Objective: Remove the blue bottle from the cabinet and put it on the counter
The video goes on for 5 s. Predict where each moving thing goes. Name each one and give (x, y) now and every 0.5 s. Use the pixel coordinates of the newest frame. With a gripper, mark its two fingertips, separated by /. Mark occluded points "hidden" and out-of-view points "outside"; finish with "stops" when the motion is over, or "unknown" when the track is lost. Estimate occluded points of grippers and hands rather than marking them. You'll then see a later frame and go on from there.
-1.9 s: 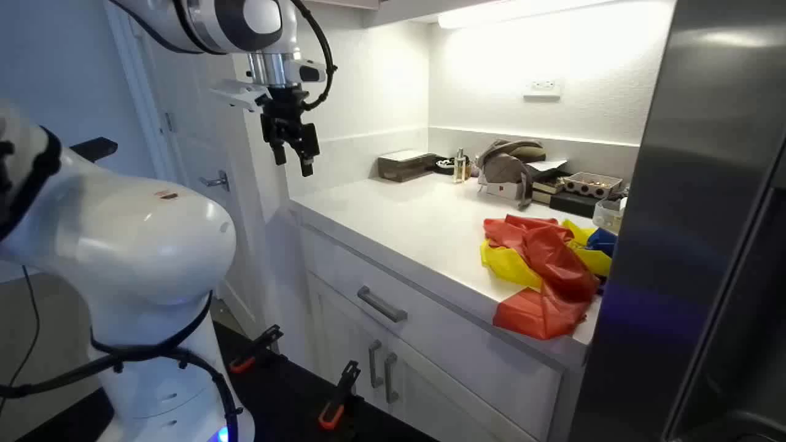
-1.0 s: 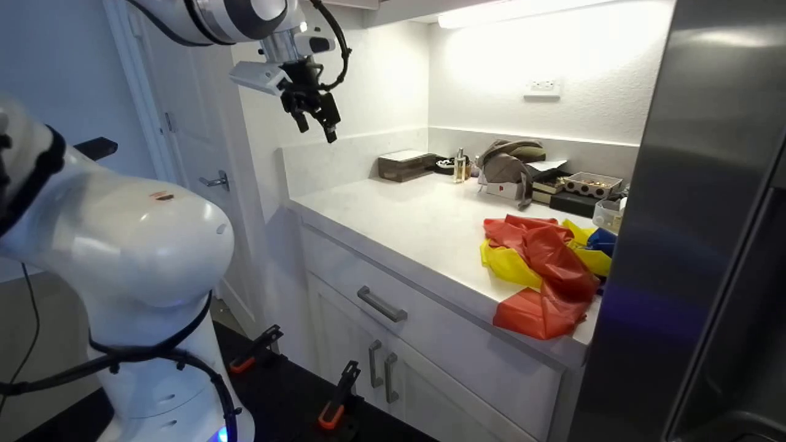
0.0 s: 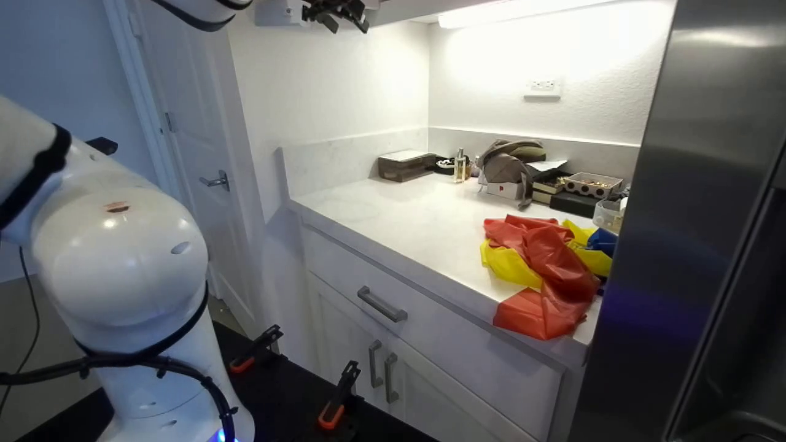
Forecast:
gripper: (366, 30)/(338, 31) outside outside outside outside outside outside outside outside outside outside

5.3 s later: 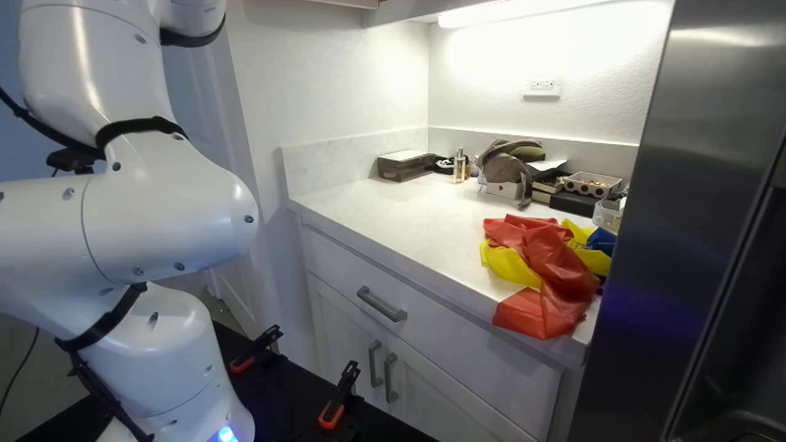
blue spray bottle: hidden hidden hidden (430, 8) (425, 39) (419, 70) (416, 100) (415, 106) (414, 112) (413, 107) (393, 57)
gripper: outside outside outside outside (432, 32)/(421, 35) (430, 68)/(418, 69) (427, 106)/(416, 106) (426, 106)/(415, 106) (424, 112)/(413, 112) (424, 109)/(413, 109) (404, 55)/(393, 57)

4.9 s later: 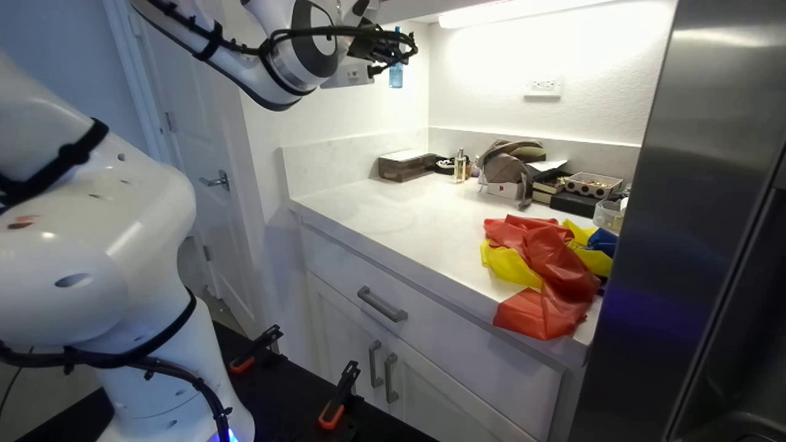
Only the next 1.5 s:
blue spray bottle: (395, 60) (381, 41) (366, 43) (377, 84)
gripper: (407, 60)/(396, 62) (391, 39)/(380, 41) (376, 41)/(367, 43) (387, 83)/(379, 84)

